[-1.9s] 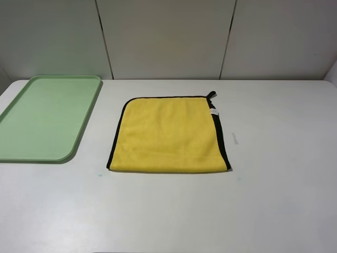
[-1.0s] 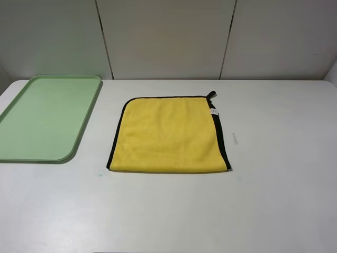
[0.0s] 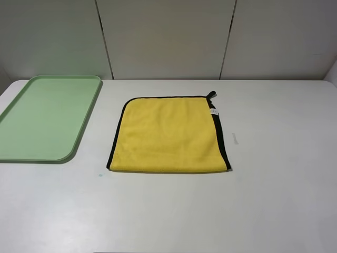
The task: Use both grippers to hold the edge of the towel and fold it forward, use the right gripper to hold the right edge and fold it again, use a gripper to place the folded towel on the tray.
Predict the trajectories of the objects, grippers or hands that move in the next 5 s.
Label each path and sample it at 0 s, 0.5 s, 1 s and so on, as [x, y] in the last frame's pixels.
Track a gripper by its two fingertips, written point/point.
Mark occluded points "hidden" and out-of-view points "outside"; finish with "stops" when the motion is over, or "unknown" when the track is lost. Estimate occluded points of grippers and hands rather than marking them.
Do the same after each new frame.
left gripper: outside outside [13, 141]/[0, 101] [53, 137]/[37, 97] [92, 140]/[86, 95] [115, 157]/[114, 111] [113, 165]/[114, 122] [111, 169]/[118, 127] [109, 172]/[119, 132] [108, 175]/[118, 137] [108, 175]/[118, 137]
right gripper: outside outside [324, 108]/[336, 69] [295, 126]/[314, 83] [275, 142]/[281, 97] [258, 143]/[265, 105] [251, 149]/[259, 114] [249, 149]/[257, 115] [246, 149]/[255, 115] [238, 153]/[244, 118] [225, 170]/[225, 133]

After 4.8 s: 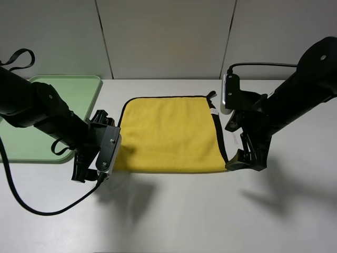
left gripper: [108, 175]/[118, 137] [108, 175]/[118, 137] [108, 175]/[118, 137] [108, 175]/[118, 137] [108, 175]/[118, 137] [108, 175]/[118, 137] [110, 168]/[117, 146] [111, 158]/[112, 154] [102, 144]/[103, 141] [92, 131]/[93, 127] [91, 123]/[92, 119]
right gripper: [225, 167]/[225, 129] [224, 177]/[224, 141] [221, 178]/[222, 143] [219, 177]/[221, 143] [217, 179]/[220, 145] [216, 181]/[220, 148] [216, 174]/[219, 154] [218, 162]/[219, 157] [224, 151]/[227, 145] [230, 140]/[234, 134] [233, 132]/[237, 126]

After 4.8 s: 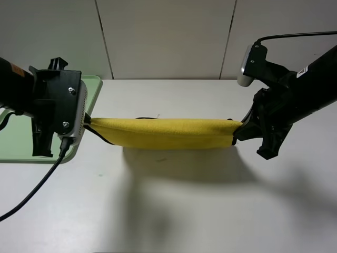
yellow towel with black trim: [165, 133] [169, 134] [172, 136] [176, 137] [178, 135] [179, 136] [179, 138] [178, 136] stops
left gripper: [87, 123]/[87, 119] [98, 122]/[98, 119] [108, 121]/[109, 118] [119, 121]/[120, 118] [124, 122]/[125, 119] [125, 128]/[126, 119] [125, 134]/[127, 118] [129, 124]/[130, 108] [135, 110]/[133, 94] stops
right gripper: [234, 134]/[238, 127] [231, 130]/[235, 124] [228, 127]/[231, 122] [225, 123]/[228, 119] [224, 118]/[227, 115] [225, 128]/[223, 121] [225, 136]/[220, 125] [225, 132]/[216, 121] [225, 124]/[216, 114] [251, 107]/[244, 96] [328, 105]/[325, 92]

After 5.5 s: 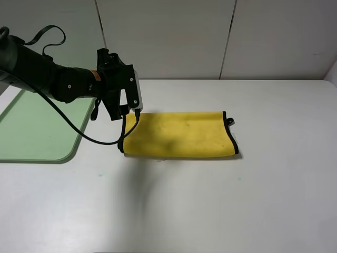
yellow towel with black trim: [177, 135] [177, 135] [177, 135] [177, 135] [177, 135] [177, 135] [177, 135] [177, 134] [178, 134] [174, 135] [145, 138]
left gripper: [135, 109]/[133, 93] [136, 108]/[133, 93] [140, 101]/[133, 89] [139, 109]/[136, 95] [137, 130]/[138, 113] [137, 133]/[137, 116] [139, 138]/[140, 121] [140, 136]/[141, 120] [138, 134]/[141, 129] [134, 134]/[136, 128] [104, 126]/[107, 122]

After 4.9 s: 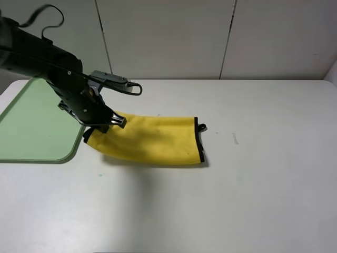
yellow towel with black trim: [147, 139] [136, 129] [146, 131] [156, 138] [165, 139] [168, 139] [168, 139] [169, 140] [169, 140] [174, 141] [173, 140]
left gripper: [104, 131]/[107, 126] [105, 101]/[109, 98] [137, 104]/[141, 100] [164, 125]/[168, 121] [190, 140]/[166, 118] [195, 122]/[148, 88] [185, 117]/[139, 86] [175, 128]/[136, 105] [165, 140]/[132, 123] [168, 142]/[139, 127] [165, 140]/[154, 133]

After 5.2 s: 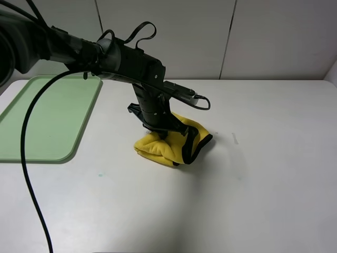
yellow towel with black trim: [173, 140] [137, 128] [101, 115] [62, 109] [50, 111] [46, 115] [44, 117] stops
left gripper: [164, 139]/[160, 136] [130, 121]/[126, 118] [95, 103]/[92, 101] [55, 100]/[51, 97] [48, 103]/[31, 96] [49, 107]/[16, 96] [47, 105]/[5, 91] [35, 97]/[0, 81] [12, 102]/[0, 87] outside outside

